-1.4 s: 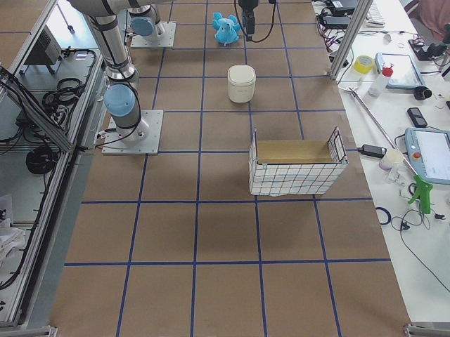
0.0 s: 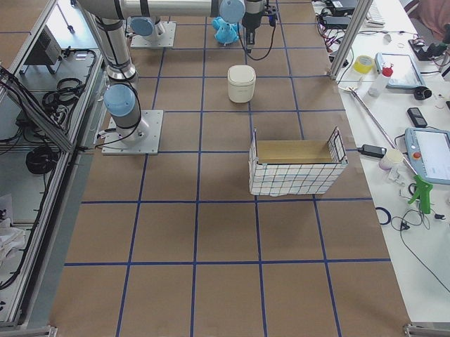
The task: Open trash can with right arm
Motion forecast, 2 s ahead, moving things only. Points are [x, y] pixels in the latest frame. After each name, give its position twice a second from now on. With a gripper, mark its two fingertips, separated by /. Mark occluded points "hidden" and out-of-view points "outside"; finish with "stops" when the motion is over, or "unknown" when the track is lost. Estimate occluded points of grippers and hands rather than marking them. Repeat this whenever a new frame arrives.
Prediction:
black robot gripper: [249, 53]/[249, 52] [247, 67]/[247, 65] [245, 79]/[245, 77] [243, 80]/[243, 79] [248, 62]/[248, 61]

